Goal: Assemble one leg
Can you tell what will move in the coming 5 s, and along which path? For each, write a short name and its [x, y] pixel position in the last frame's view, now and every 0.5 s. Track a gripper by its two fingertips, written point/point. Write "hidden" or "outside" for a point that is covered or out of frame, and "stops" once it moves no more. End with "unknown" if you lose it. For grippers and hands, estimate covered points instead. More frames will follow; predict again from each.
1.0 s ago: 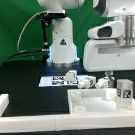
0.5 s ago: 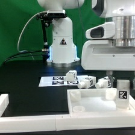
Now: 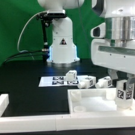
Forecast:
gripper: [118, 87]/[126, 89] [116, 86]/[124, 90] [119, 84]/outside [114, 86]/outside [114, 88]/outside [119, 87]/[131, 88] [116, 87]/[125, 89] [118, 86]/[122, 89] [115, 87]/outside [113, 88]/outside [113, 92]/[134, 93]

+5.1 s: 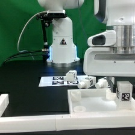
white table leg with tags: [124, 96] [124, 96] [123, 96] [124, 97] [124, 97] [124, 97] [124, 97] [124, 97] [123, 97] [123, 97] [121, 97]
gripper: [116, 92]/[132, 93] [120, 92]/[130, 94] [124, 92]/[128, 96] [127, 92]/[128, 96] [118, 89]/outside [114, 91]/outside [117, 92]/outside [119, 92]/[130, 93] [120, 91]/[125, 94] [122, 91]/[124, 94] [122, 91]/[121, 94]

